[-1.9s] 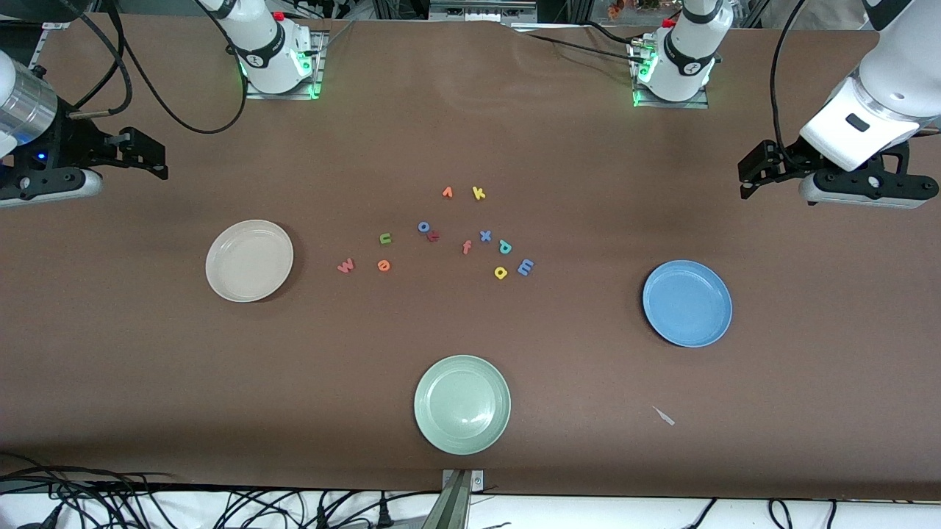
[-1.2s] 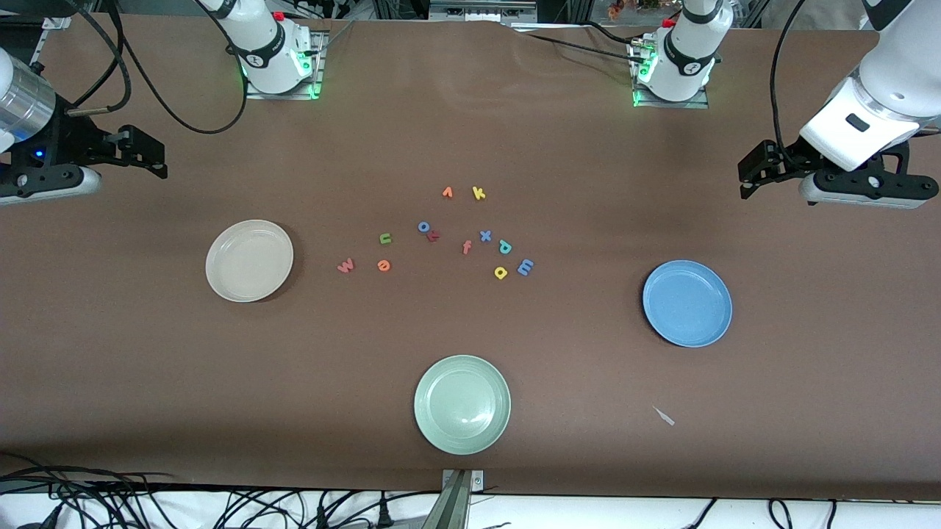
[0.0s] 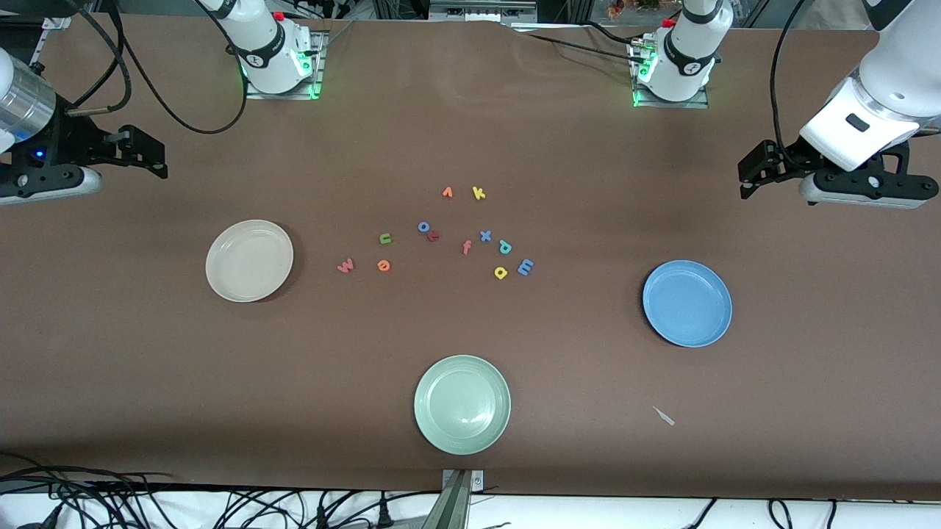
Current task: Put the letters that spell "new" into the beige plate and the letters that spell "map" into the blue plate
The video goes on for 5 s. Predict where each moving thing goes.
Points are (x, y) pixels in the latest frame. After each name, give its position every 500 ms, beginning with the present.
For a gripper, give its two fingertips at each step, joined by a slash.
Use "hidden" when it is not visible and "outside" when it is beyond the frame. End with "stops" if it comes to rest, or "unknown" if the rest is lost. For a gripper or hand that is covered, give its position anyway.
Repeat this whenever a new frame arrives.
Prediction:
robot's left gripper: (744, 193)/(805, 199) (744, 193)/(805, 199) (744, 193)/(805, 199) (744, 193)/(805, 199) (744, 193)/(805, 199) (744, 193)/(805, 199) (744, 193)/(805, 199) (744, 193)/(805, 199) (744, 193)/(805, 199) (740, 192)/(801, 198) (695, 187)/(755, 198)

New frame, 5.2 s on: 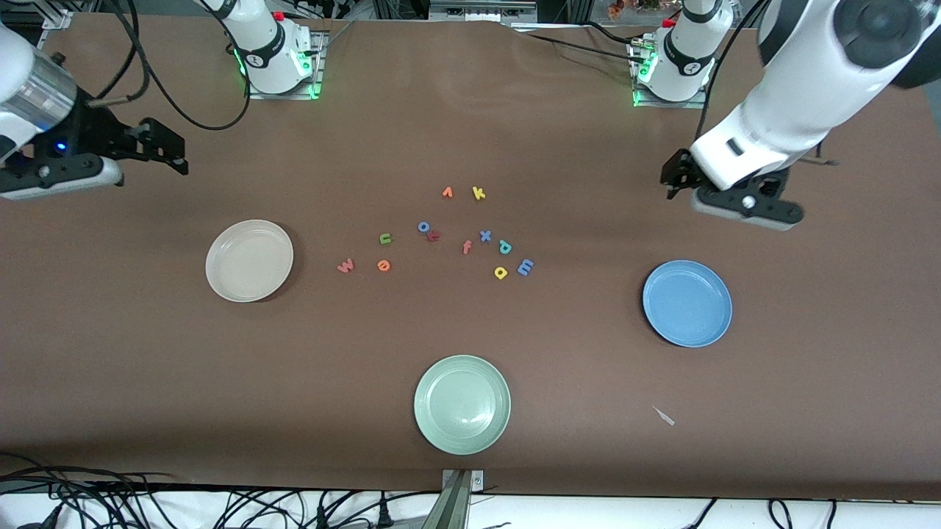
pink letter w: (346, 266) (346, 266) (346, 266) (346, 266) (346, 266) (346, 266) (346, 266) (345, 267) (343, 268) (341, 269) (312, 272)
robot's left gripper: (670, 195)/(725, 207) (572, 230)/(620, 232) (525, 243)/(565, 246) (514, 255)/(544, 261) (519, 262)/(536, 266) (519, 266)/(536, 270) (518, 265)/(536, 271) (514, 264)/(535, 270) (513, 262)/(533, 269) (513, 261)/(527, 265) (526, 265)/(536, 269)
robot's right gripper: (126, 182)/(184, 171) (205, 224)/(256, 217) (290, 236)/(334, 237) (327, 254)/(367, 258) (326, 258)/(362, 264) (327, 259)/(362, 266) (333, 262)/(362, 267) (337, 264)/(357, 267) (335, 266)/(354, 269) (336, 267)/(351, 269) (318, 272)/(333, 274)

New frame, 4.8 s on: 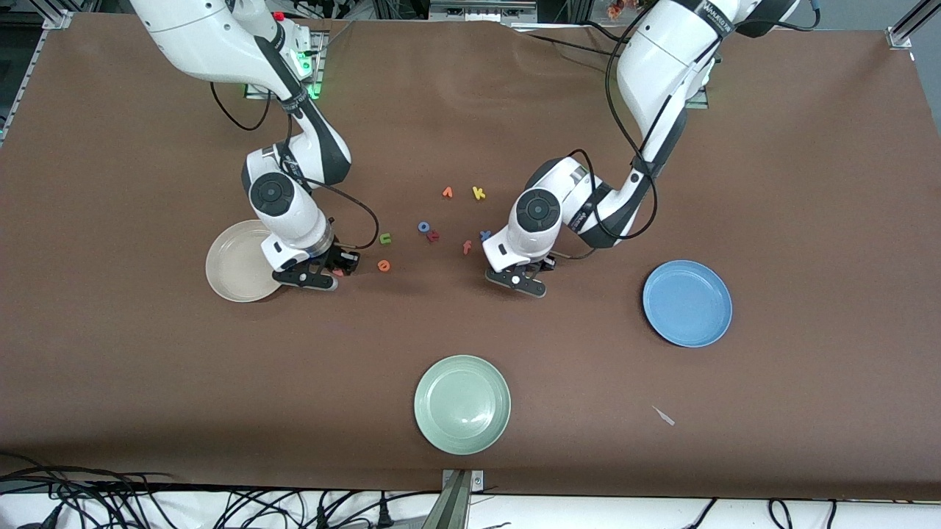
pink letter w: (338, 269) (276, 272) (228, 260) hidden (244, 254) stops
robot's left gripper: (516, 263)/(526, 266) (561, 273)/(572, 278) (671, 290)/(682, 296) (671, 283)/(689, 293) (614, 273)/(653, 288) (539, 265)/(579, 264) (483, 264)/(516, 249) (493, 272)/(515, 259) (492, 275)/(509, 265) (492, 274)/(501, 269) (511, 280)/(521, 275)
robot's right gripper: (333, 270)/(347, 272) (270, 276)/(286, 276) (213, 253)/(230, 252) (211, 240)/(227, 238) (212, 245)/(240, 243) (279, 243)/(308, 242) (325, 234)/(354, 234) (344, 237)/(372, 239) (367, 261)/(395, 263) (372, 268)/(398, 270) (379, 272)/(395, 273)

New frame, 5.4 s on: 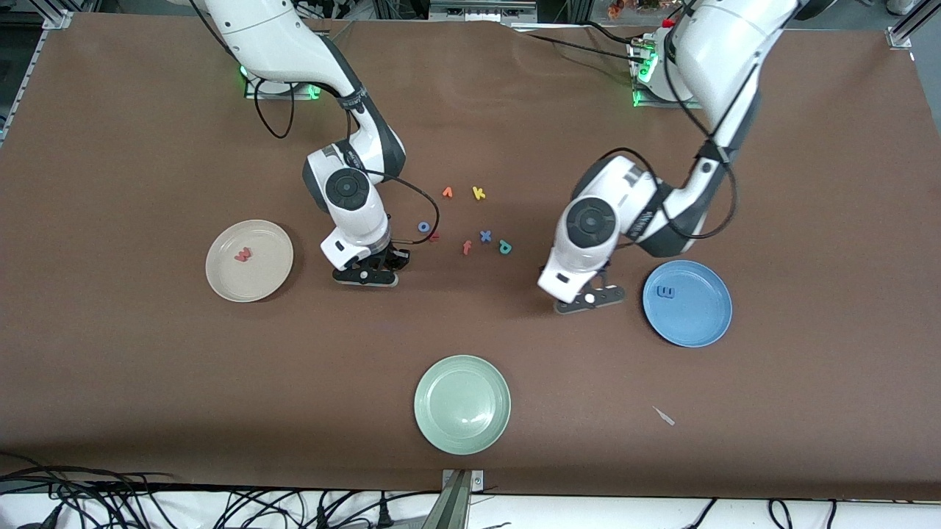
robot's left gripper: (566, 277)/(577, 274) (627, 286)/(639, 286) (667, 290)/(679, 291) (648, 288)/(684, 293) (578, 262)/(617, 271) (518, 248)/(556, 256) (493, 241)/(529, 245) (493, 243)/(521, 248) (499, 247)/(514, 249) (517, 251)/(530, 252) (595, 271)/(608, 274)
robot's right gripper: (379, 271)/(390, 271) (336, 266)/(349, 266) (268, 256)/(281, 254) (231, 243)/(244, 240) (248, 241)/(271, 238) (325, 225)/(349, 224) (364, 227)/(389, 226) (371, 238)/(396, 235) (371, 240)/(395, 237) (376, 242)/(393, 239) (374, 244)/(385, 242)

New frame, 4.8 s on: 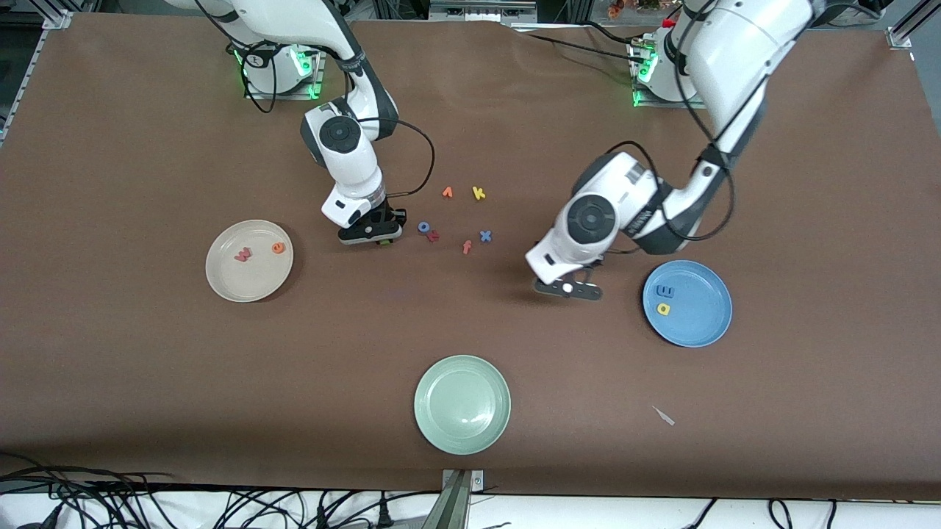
green letter n: (385, 238) hidden hidden hidden (263, 256) stops
robot's left gripper: (558, 260)/(572, 262) (641, 283)/(655, 286) (694, 296)/(709, 299) (686, 300)/(728, 311) (741, 288)/(794, 295) (769, 228)/(831, 232) (766, 206)/(823, 208) (758, 192)/(816, 195) stops
robot's right gripper: (379, 242)/(389, 240) (337, 253)/(348, 250) (246, 253)/(258, 249) (238, 246)/(256, 238) (233, 251)/(267, 240) (228, 238)/(270, 227) (209, 227)/(261, 213) (189, 208)/(246, 193) (154, 176)/(213, 163) (154, 169)/(211, 157) (150, 158)/(207, 147)

